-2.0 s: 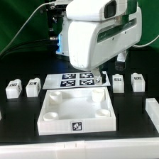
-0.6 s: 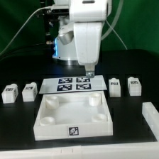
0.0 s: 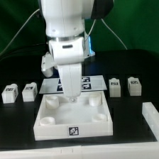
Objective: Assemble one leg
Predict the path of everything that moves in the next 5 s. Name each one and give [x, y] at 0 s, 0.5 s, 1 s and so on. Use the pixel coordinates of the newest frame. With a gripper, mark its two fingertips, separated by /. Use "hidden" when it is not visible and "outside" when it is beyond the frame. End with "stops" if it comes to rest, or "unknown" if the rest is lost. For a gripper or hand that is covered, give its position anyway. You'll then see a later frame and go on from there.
white square tabletop: [73, 115] [73, 115] [75, 117] [79, 119] [87, 122] [110, 125] [115, 126] stops
gripper: [73, 99]/[71, 87] [73, 106]/[72, 95] [72, 101]/[72, 100] [72, 101]/[72, 100] [82, 104]/[82, 103] [107, 110]/[106, 108] [107, 112]/[107, 111] [109, 118]/[105, 106] [109, 119]/[105, 105] [109, 119]/[105, 105] [115, 99]/[123, 88]

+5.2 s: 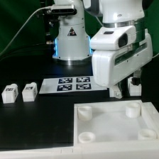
white table leg with tags: [134, 86] [134, 86] [134, 86] [134, 86] [134, 86] [134, 86] [135, 86] [135, 86] [136, 86] [134, 81] [134, 66]
gripper: [121, 96]/[134, 86] [123, 91]/[147, 84] [128, 89]/[152, 84] [127, 84]/[152, 80] [126, 83]/[150, 80] [127, 85]/[151, 83] [127, 88]/[150, 86] [133, 88]/[144, 87] [133, 88]/[143, 87] [132, 86]/[143, 85] [128, 61]/[141, 58]

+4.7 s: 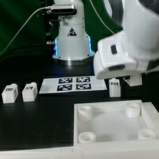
white table leg with tags: [132, 77] [135, 59] [141, 65] [141, 71] [144, 86] [149, 104] [148, 115] [147, 116] stops
gripper: [129, 78]/[140, 76] [130, 54]/[143, 51] [125, 55]/[140, 52] [128, 53]/[145, 50] [131, 70]/[147, 67] [140, 92]/[156, 89] [137, 100]/[153, 97] [138, 104]/[154, 100] [131, 106]/outside [128, 107]/outside [128, 107]/outside

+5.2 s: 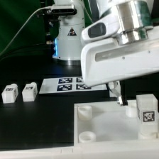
gripper: [127, 105]/outside [130, 106]/outside [129, 111]/outside [140, 112]/[157, 107] [138, 112]/[154, 108] [139, 110]/[152, 114] [148, 108]/[156, 115] [139, 106]/outside [133, 109]/outside [132, 113]/outside [140, 111]/[155, 114]

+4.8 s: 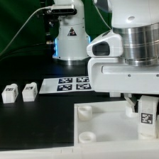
gripper: [141, 111]/[157, 112] [141, 111]/[150, 117] [147, 110]/[153, 118] [139, 105]/outside [129, 110]/outside [134, 112]/[158, 109] [137, 109]/[153, 112] [145, 108]/[151, 116] [144, 104]/[157, 118] [132, 106]/outside [128, 116]/outside

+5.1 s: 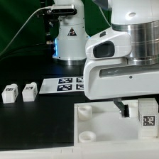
gripper: [128, 115]/outside [138, 113]/[155, 115] [138, 111]/[146, 118] [143, 109]/[147, 118] [136, 107]/outside [128, 115]/outside [138, 114]/outside [139, 113]/[153, 117] [146, 110]/[150, 118] [147, 110]/[147, 119] [149, 101]/[150, 118]

